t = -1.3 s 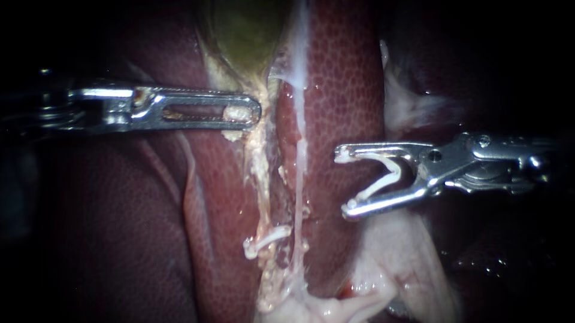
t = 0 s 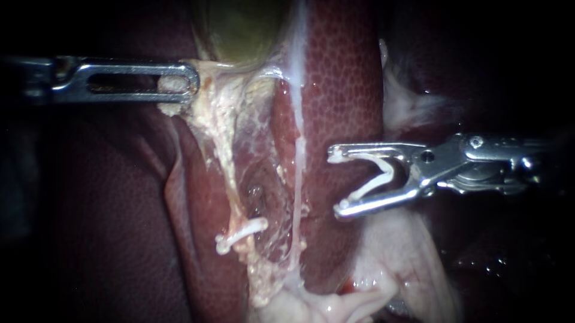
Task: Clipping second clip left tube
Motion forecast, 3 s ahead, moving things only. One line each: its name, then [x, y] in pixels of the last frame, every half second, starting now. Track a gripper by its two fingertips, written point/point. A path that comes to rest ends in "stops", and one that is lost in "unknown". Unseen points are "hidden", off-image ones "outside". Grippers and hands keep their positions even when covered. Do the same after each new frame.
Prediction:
white surgical clip: [365, 177] [318, 195] [271, 213] [246, 231] [238, 240] [235, 236] [231, 231]
right gripper: [329, 153]/[336, 213] [287, 170]/[289, 229] [246, 188]/[242, 245] [219, 208]/[221, 263] [208, 223]/[215, 269] [203, 228]/[208, 256] [199, 233]/[200, 242]

